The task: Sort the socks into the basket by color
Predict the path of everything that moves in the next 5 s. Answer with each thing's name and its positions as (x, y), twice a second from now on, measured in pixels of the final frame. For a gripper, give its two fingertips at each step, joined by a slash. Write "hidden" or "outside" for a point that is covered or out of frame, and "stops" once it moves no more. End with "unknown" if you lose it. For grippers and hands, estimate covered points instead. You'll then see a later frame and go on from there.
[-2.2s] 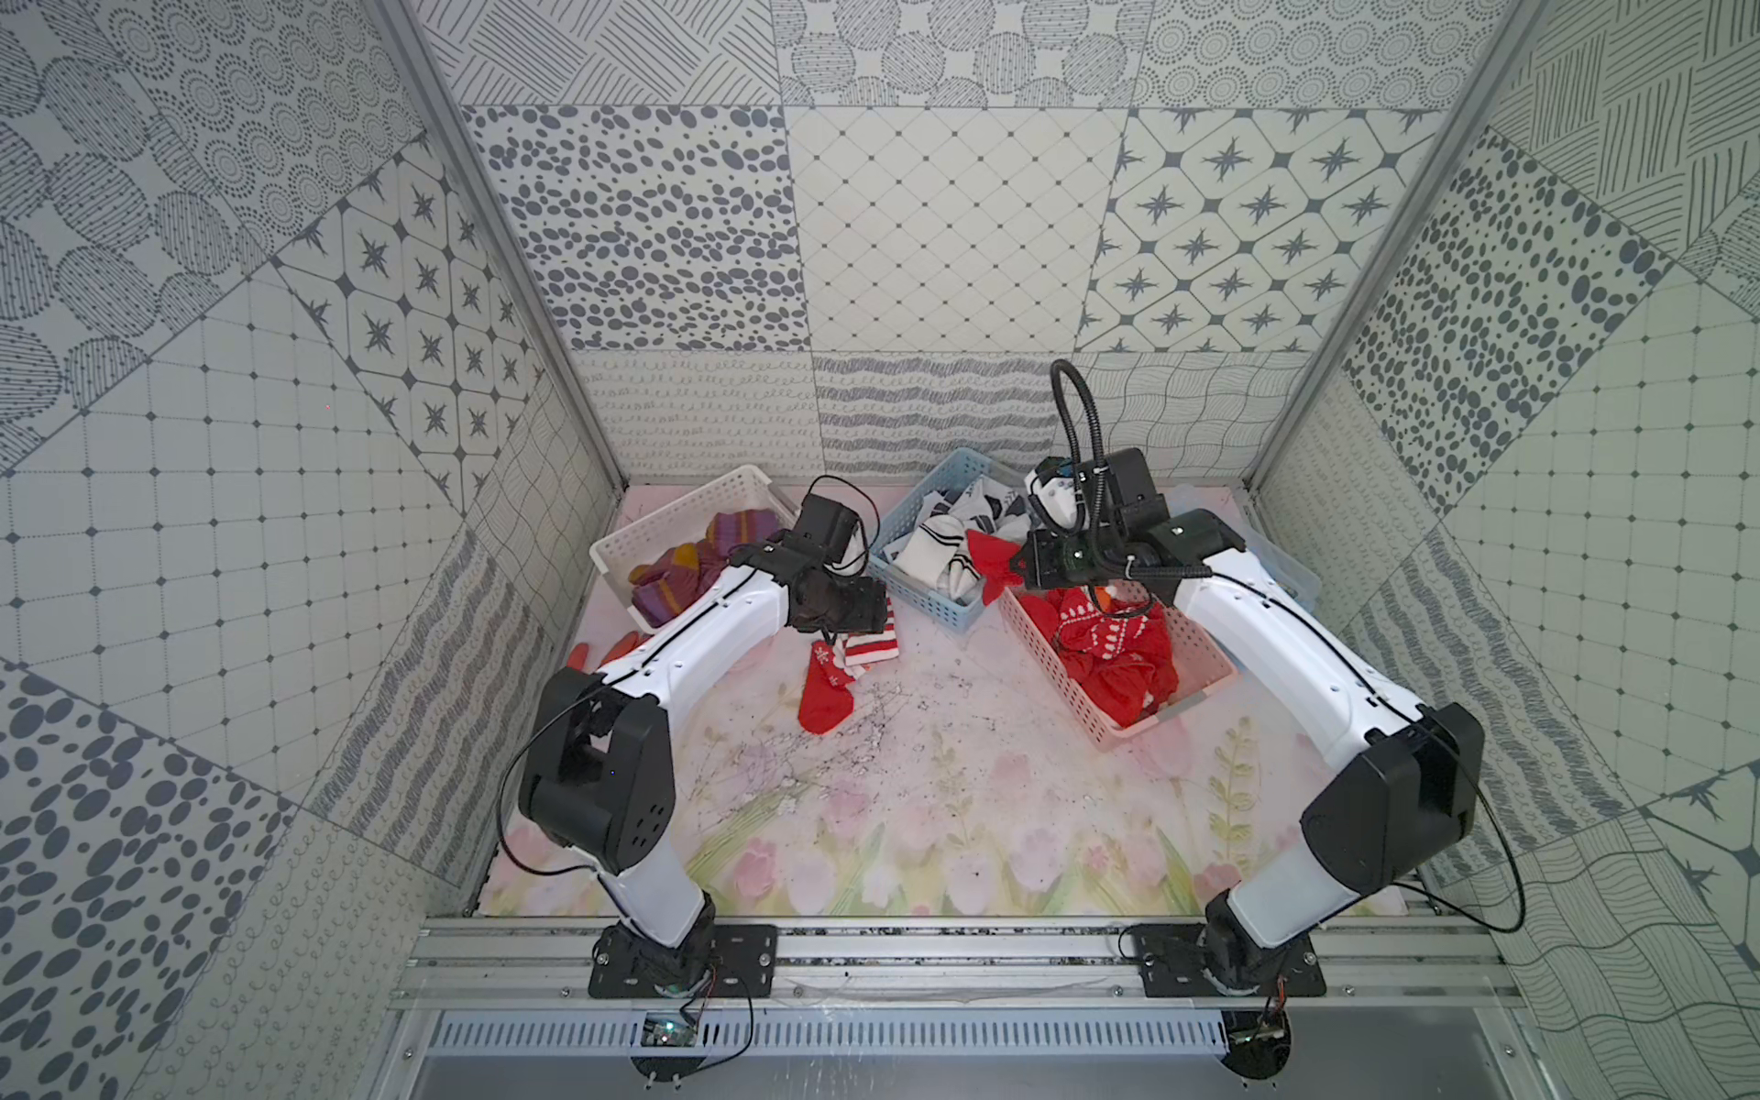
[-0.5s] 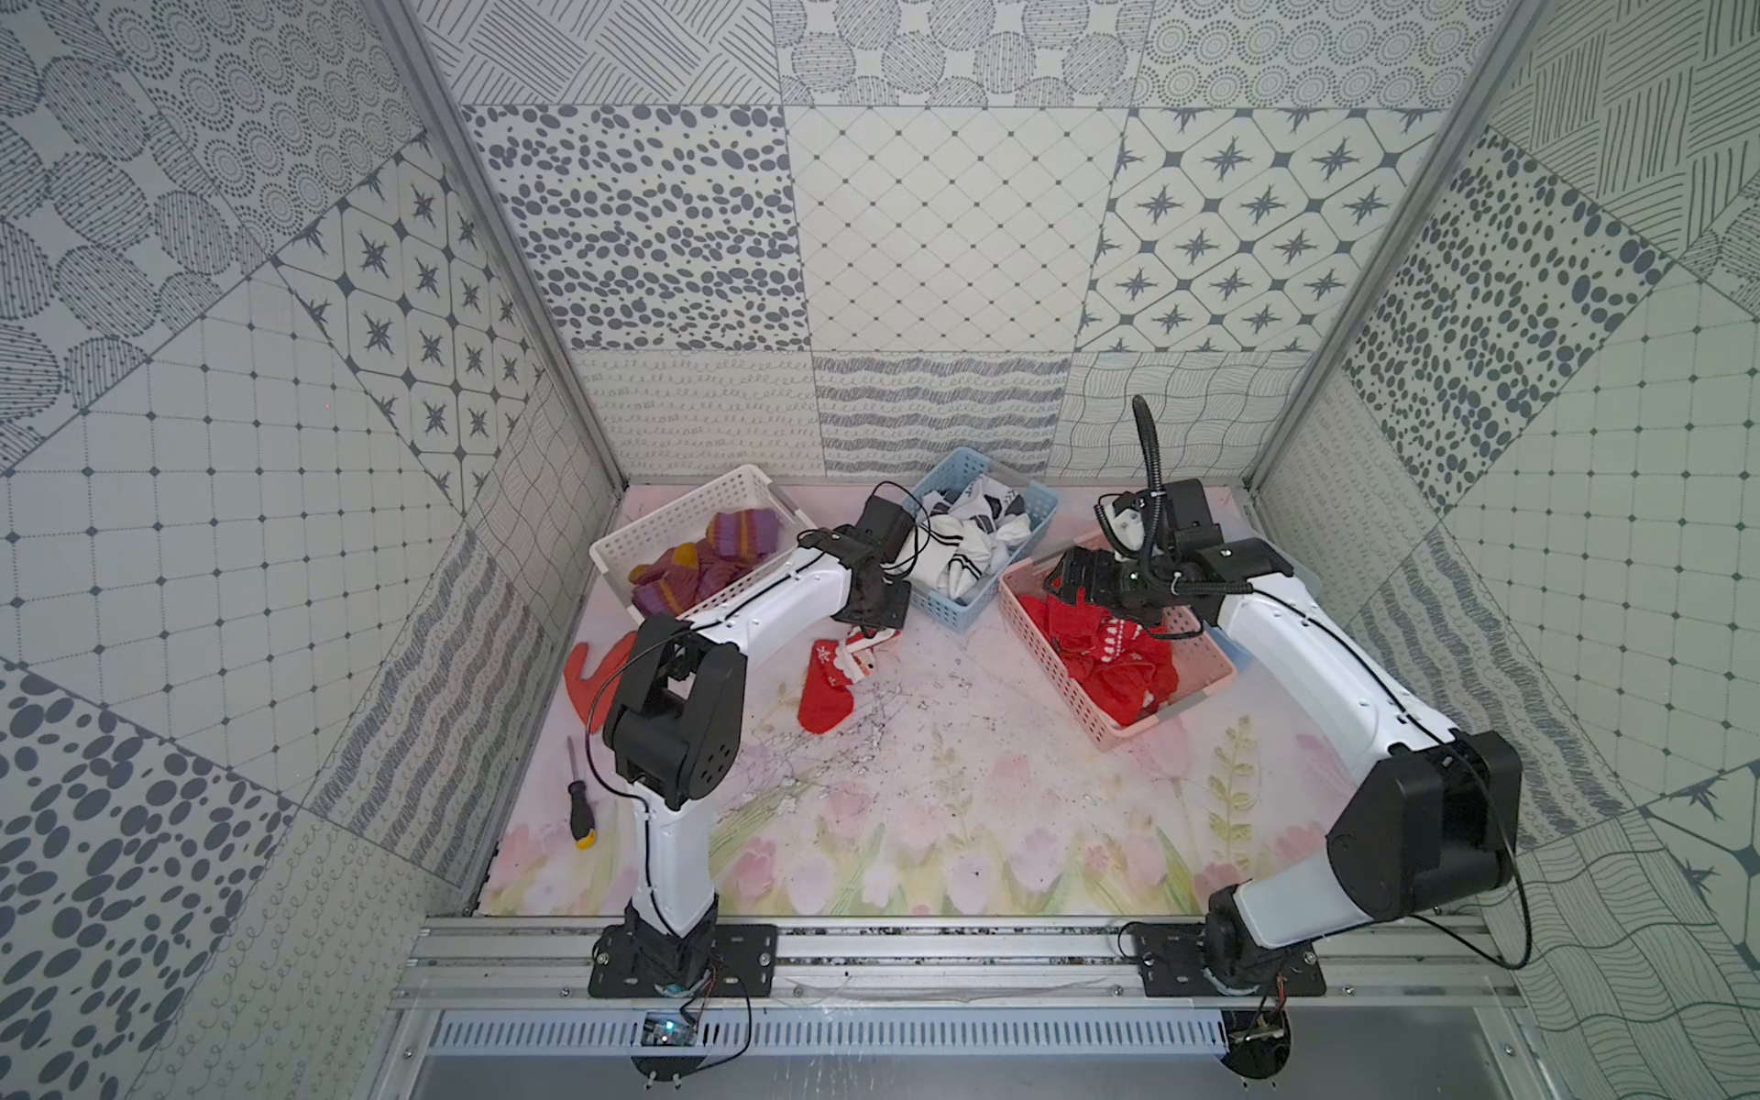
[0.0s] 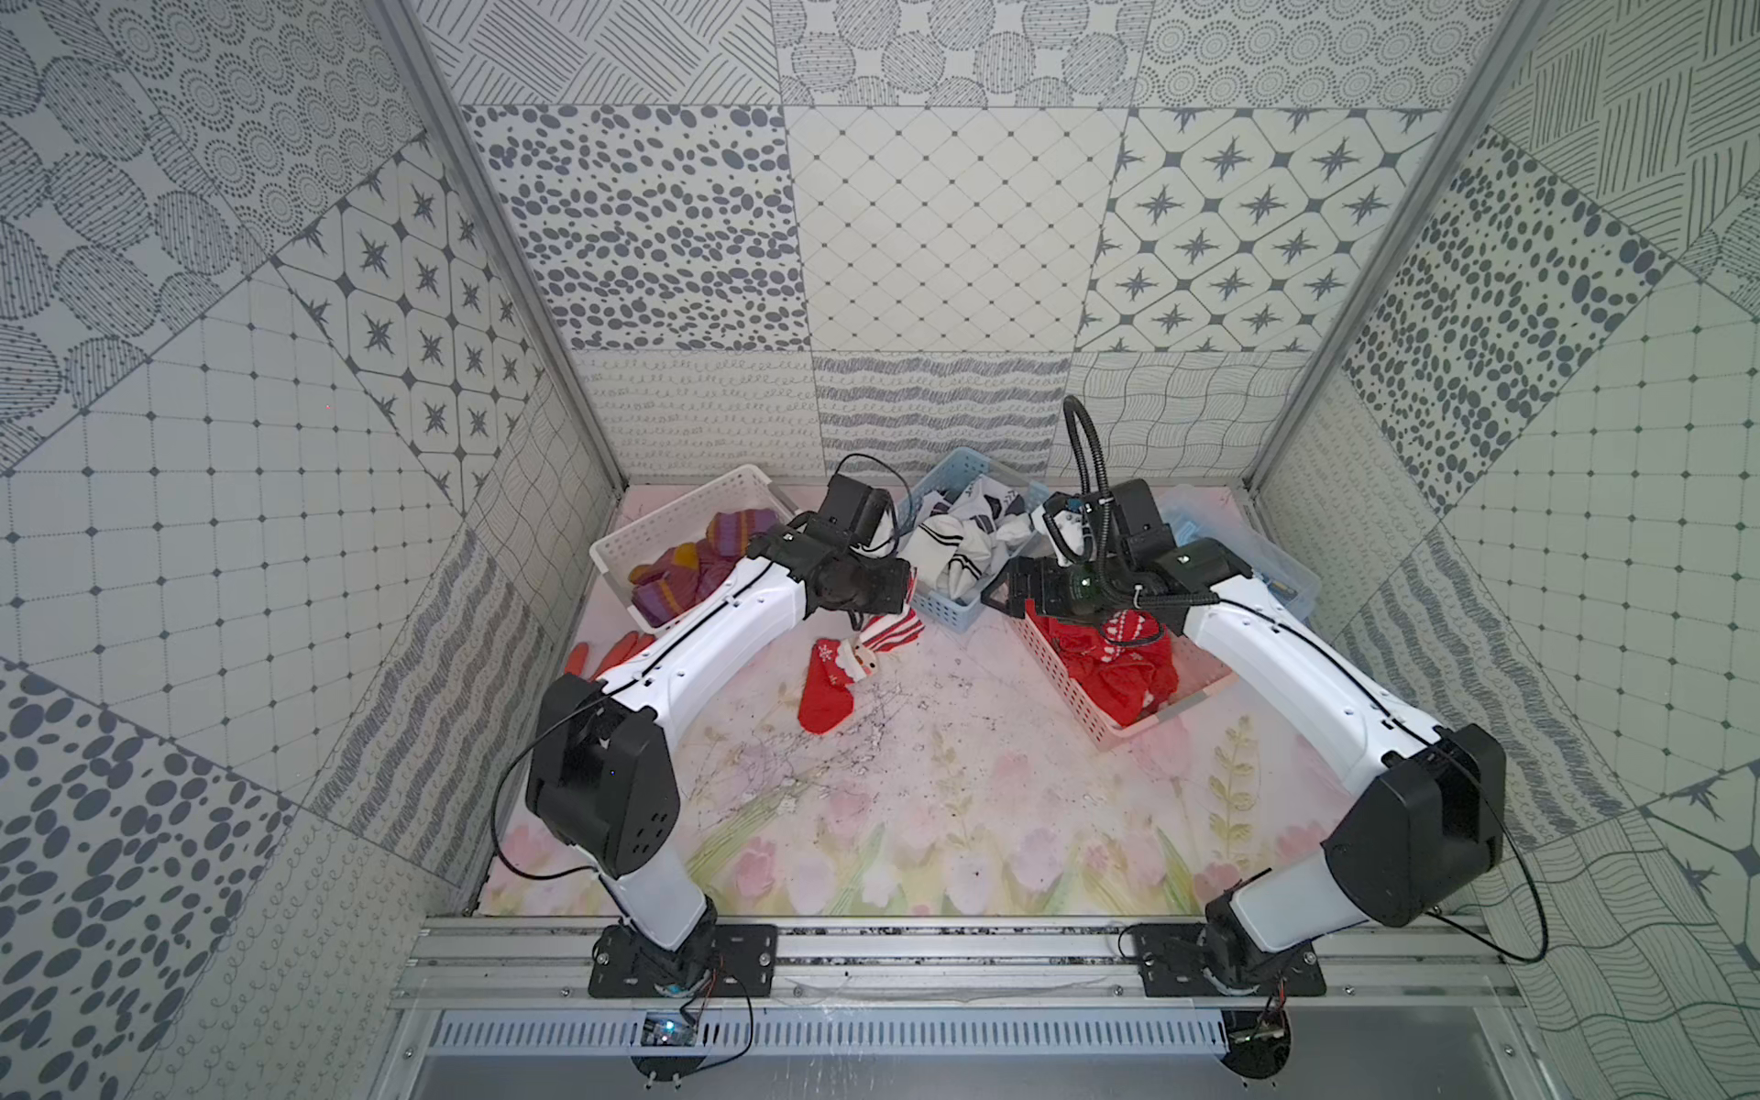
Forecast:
red and white striped sock: (891, 621) (927, 613) (933, 607) (940, 607) (986, 623) (1048, 643) (1110, 664) stops
robot's left gripper: (895, 593)/(896, 594) (923, 584)/(924, 584) (943, 573)/(944, 573) (943, 577)/(952, 575) (914, 580)/(952, 571) (862, 595)/(906, 585) (832, 644)/(878, 635) (819, 666)/(867, 659) (817, 669)/(864, 663) (817, 676)/(856, 673) (837, 673)/(838, 673)
robot's right gripper: (982, 598)/(1035, 606) (912, 612)/(957, 618) (911, 612)/(940, 613) (927, 612)/(930, 612) (965, 608)/(967, 608) (1058, 581)/(1061, 582) (1102, 653)/(1104, 655) (1088, 644)/(1122, 662) (1081, 627)/(1138, 654) (1068, 607)/(1127, 630) (1035, 615)/(1092, 635)

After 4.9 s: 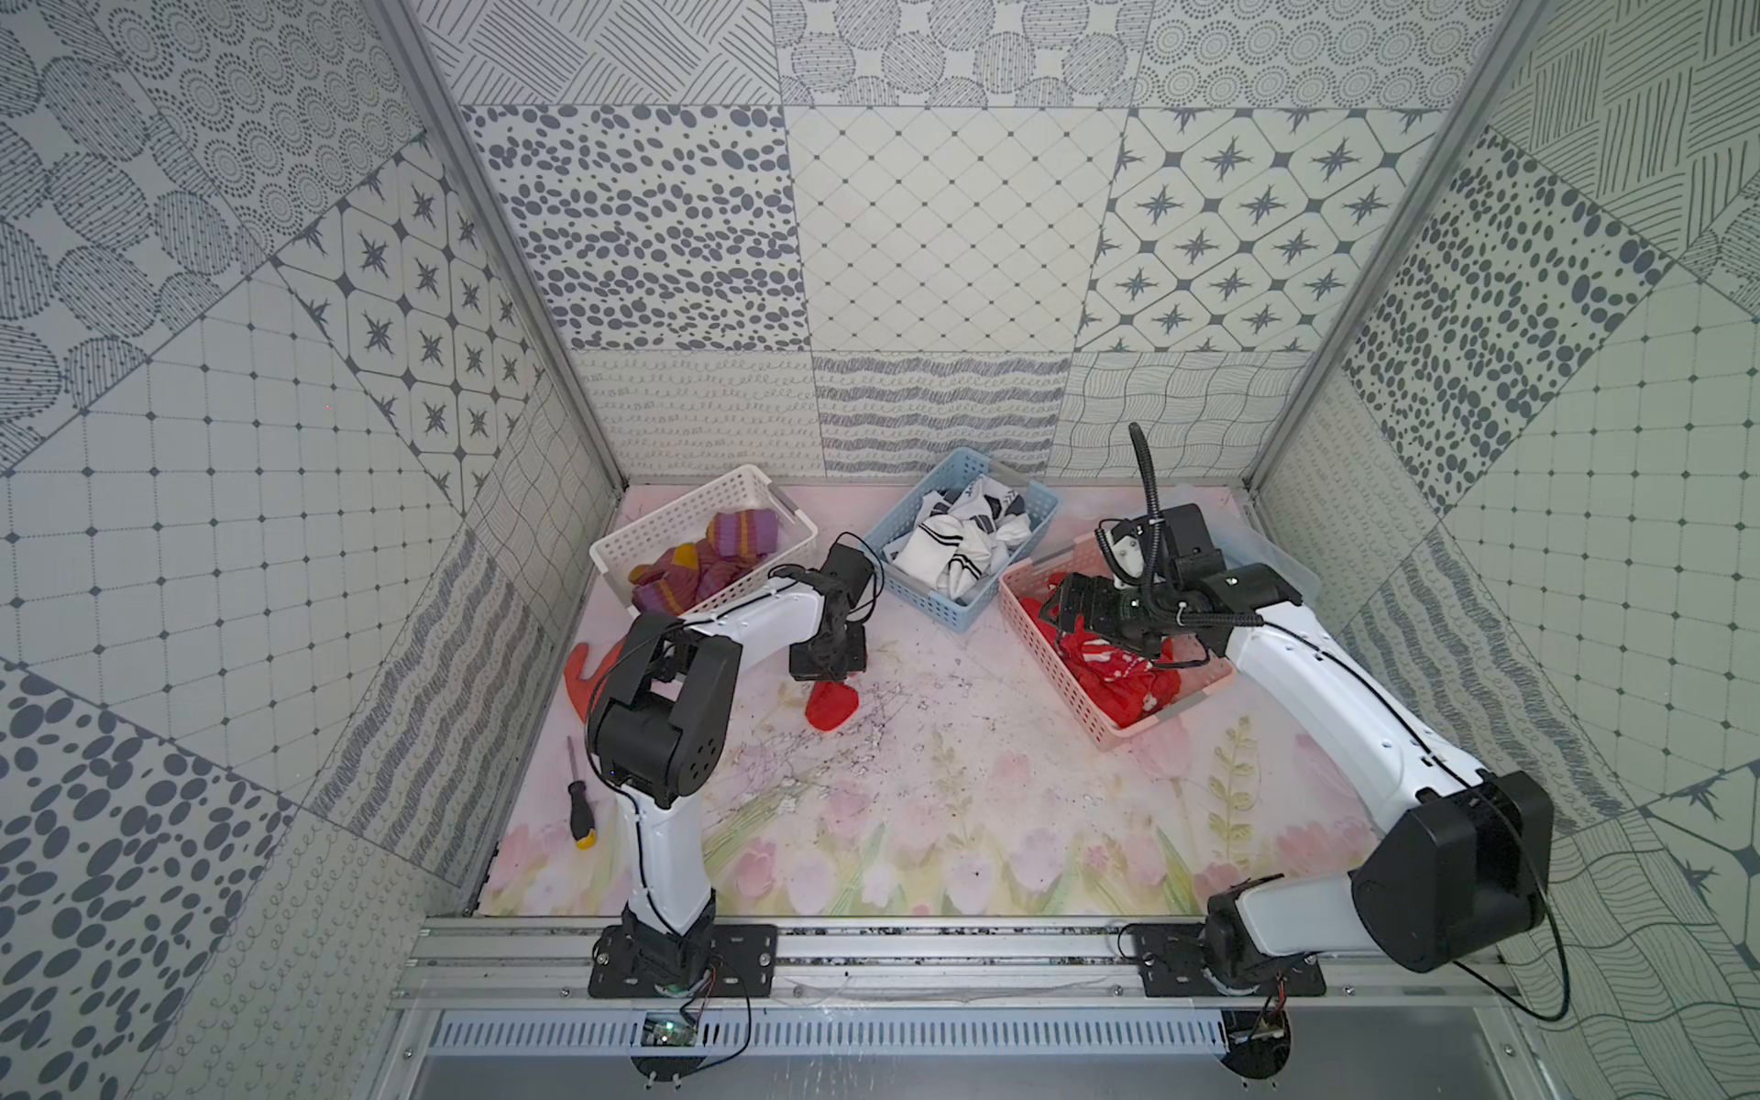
red Santa sock: (833, 682) (855, 665) (899, 630) (929, 624) (941, 615) (1006, 599) (1064, 577) (1075, 597) stops
robot's left gripper: (836, 675)/(837, 675) (851, 655)/(852, 655) (893, 619)/(895, 619) (932, 603)/(933, 603) (948, 601)/(950, 601) (930, 595)/(962, 595) (906, 590)/(943, 590) (890, 592)/(929, 591) (884, 587)/(923, 585) stops
robot's right gripper: (1041, 613)/(1099, 633) (1003, 620)/(1056, 636) (956, 604)/(1003, 621) (919, 583)/(956, 600) (921, 576)/(925, 578) (969, 571)/(971, 573) (1051, 536)/(1054, 537) (1066, 578)/(1069, 580) (1073, 587)/(1079, 590) (1058, 573)/(1109, 595) (1081, 547)/(1138, 570)

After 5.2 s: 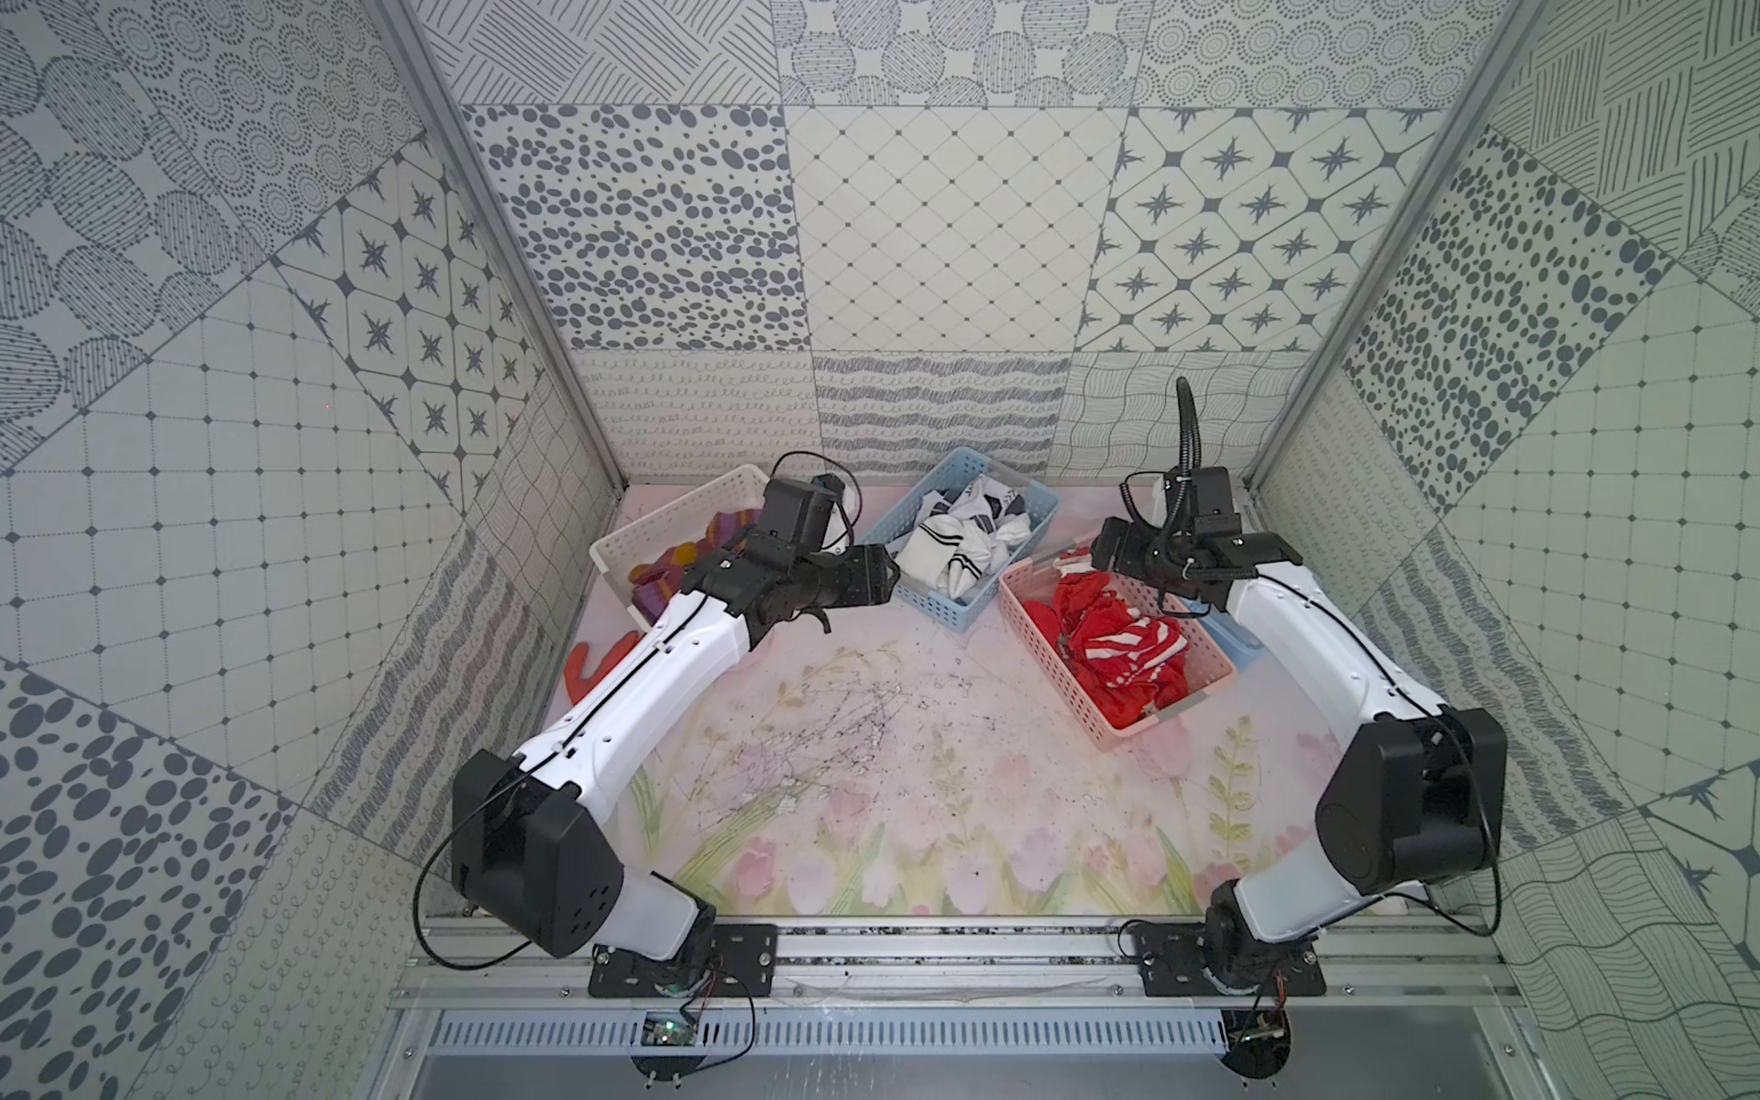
robot's left gripper: (852, 577)/(898, 573) (779, 575)/(846, 560) (747, 581)/(815, 565) (722, 608)/(791, 593) (702, 627)/(771, 609) (695, 644)/(764, 628) (684, 651)/(751, 639) (681, 673)/(746, 665) (683, 644)/(747, 637) stops
robot's right gripper: (1097, 547)/(1158, 568) (1178, 585)/(1247, 614) (1176, 631)/(1244, 654) (1162, 616)/(1228, 634) (1155, 613)/(1222, 628) (1146, 613)/(1213, 623) stops

